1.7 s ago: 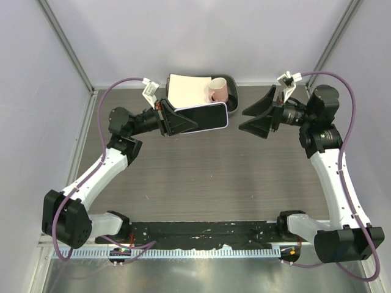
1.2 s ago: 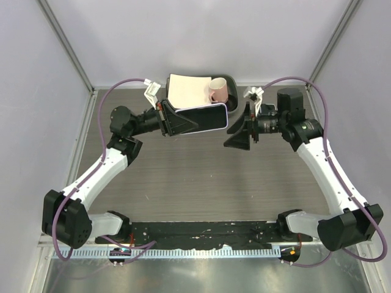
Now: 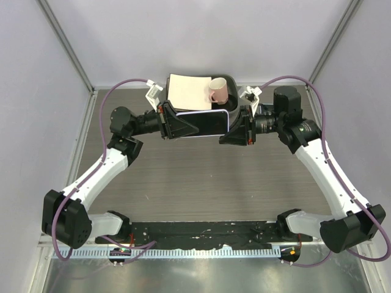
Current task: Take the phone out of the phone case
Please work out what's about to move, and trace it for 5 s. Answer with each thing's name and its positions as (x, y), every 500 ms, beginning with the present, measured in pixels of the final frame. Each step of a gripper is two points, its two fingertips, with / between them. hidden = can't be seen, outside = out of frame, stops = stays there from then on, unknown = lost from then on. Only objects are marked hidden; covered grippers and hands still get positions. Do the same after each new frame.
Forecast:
black phone in lavender case: (202, 124) (205, 125) (207, 127) (210, 131) (212, 134) (213, 136) (212, 137) (211, 133) (210, 132) stops
robot's left gripper: (198, 126)/(198, 128) (201, 128)/(200, 129) (203, 131)/(202, 133) (204, 139)/(203, 140) (207, 141)/(206, 143) (206, 144)/(205, 145) (206, 143)/(205, 144) (205, 139)/(204, 140) (205, 139)/(204, 141) (205, 136)/(204, 138) (205, 133)/(204, 135)
robot's right gripper: (220, 140)/(220, 138) (223, 141)/(223, 138) (223, 144)/(223, 141) (225, 149)/(225, 145) (226, 150)/(225, 144) (227, 155)/(226, 146) (228, 158)/(227, 146) (226, 152)/(226, 140) (219, 136)/(220, 129) (218, 132)/(218, 130) (219, 131)/(219, 130)

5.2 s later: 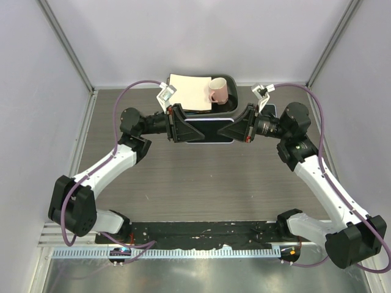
robot's right gripper: (219, 129)/(219, 128) (219, 129)/(219, 128) (225, 133)/(226, 121) (229, 145)/(228, 136) (227, 145)/(227, 142) (228, 148)/(227, 145) (228, 151)/(227, 147) (228, 151)/(227, 147) (228, 146)/(228, 142) stops

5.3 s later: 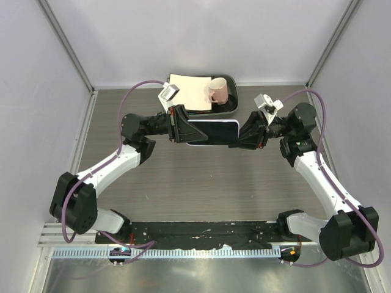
black phone in lavender case: (213, 132) (214, 132) (215, 132) (214, 132) (212, 132) (209, 140) (209, 147) (211, 145) (211, 144) stops
robot's left gripper: (210, 137)/(209, 138) (211, 137)/(210, 138) (212, 137)/(211, 138) (213, 141)/(212, 142) (212, 139)/(211, 141) (209, 143)/(209, 144) (207, 153)/(206, 155) (209, 149)/(209, 150) stops
robot's right gripper: (227, 143)/(226, 140) (229, 142)/(228, 139) (231, 140)/(230, 137) (232, 136)/(231, 133) (232, 135)/(232, 131) (238, 137)/(240, 123) (246, 120)/(248, 109) (228, 122)/(229, 111) (224, 122)/(226, 114) (224, 124)/(226, 117) (225, 122)/(225, 120)

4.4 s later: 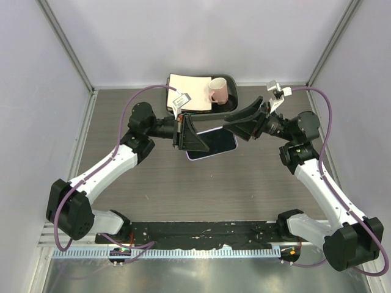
robot's left gripper: (210, 147)/(209, 148) (209, 147)/(208, 148) (209, 144)/(208, 146) (208, 147)/(206, 149) (207, 153)/(204, 156) (202, 152)/(201, 154) (204, 148)/(203, 150) stops
robot's right gripper: (224, 124)/(226, 117) (225, 122)/(225, 120) (226, 120)/(226, 118) (227, 118)/(226, 117) (221, 121)/(221, 121) (238, 121)/(236, 115) (240, 140)/(237, 130) (235, 139)/(233, 131) (233, 139)/(230, 132) (231, 137)/(230, 134) (225, 136)/(225, 131)

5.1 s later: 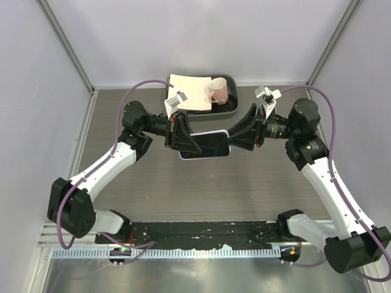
black phone in lavender case: (204, 145) (203, 147) (204, 150) (204, 151) (203, 150) (203, 156) (205, 154) (206, 152) (206, 153) (205, 155) (205, 157)
robot's left gripper: (203, 149)/(202, 150) (203, 151)/(202, 153) (204, 153)/(203, 154) (204, 151)/(203, 152) (203, 151)/(203, 152) (204, 142)/(204, 145) (204, 119)/(207, 131) (206, 134)/(211, 154) (208, 136)/(211, 158) (211, 141)/(213, 162) (212, 146)/(214, 166)
robot's right gripper: (225, 141)/(225, 133) (218, 145)/(218, 137) (215, 148)/(216, 142) (214, 148)/(214, 146) (214, 149)/(214, 148) (212, 154)/(212, 154) (214, 152)/(214, 152) (215, 151)/(215, 151) (214, 153)/(214, 153) stops

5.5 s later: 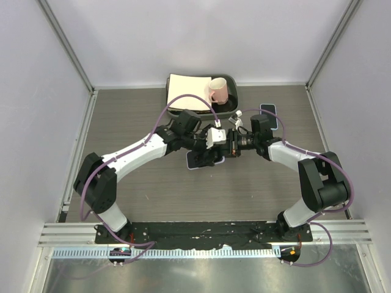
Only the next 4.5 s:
robot's left gripper: (213, 147)/(215, 165) (214, 147)/(216, 165) (214, 149)/(217, 164) (213, 150)/(217, 165) (215, 150)/(218, 165) (216, 150)/(219, 168) (216, 150)/(220, 170) (214, 144)/(217, 165) (217, 140)/(221, 161) (218, 143)/(222, 164)

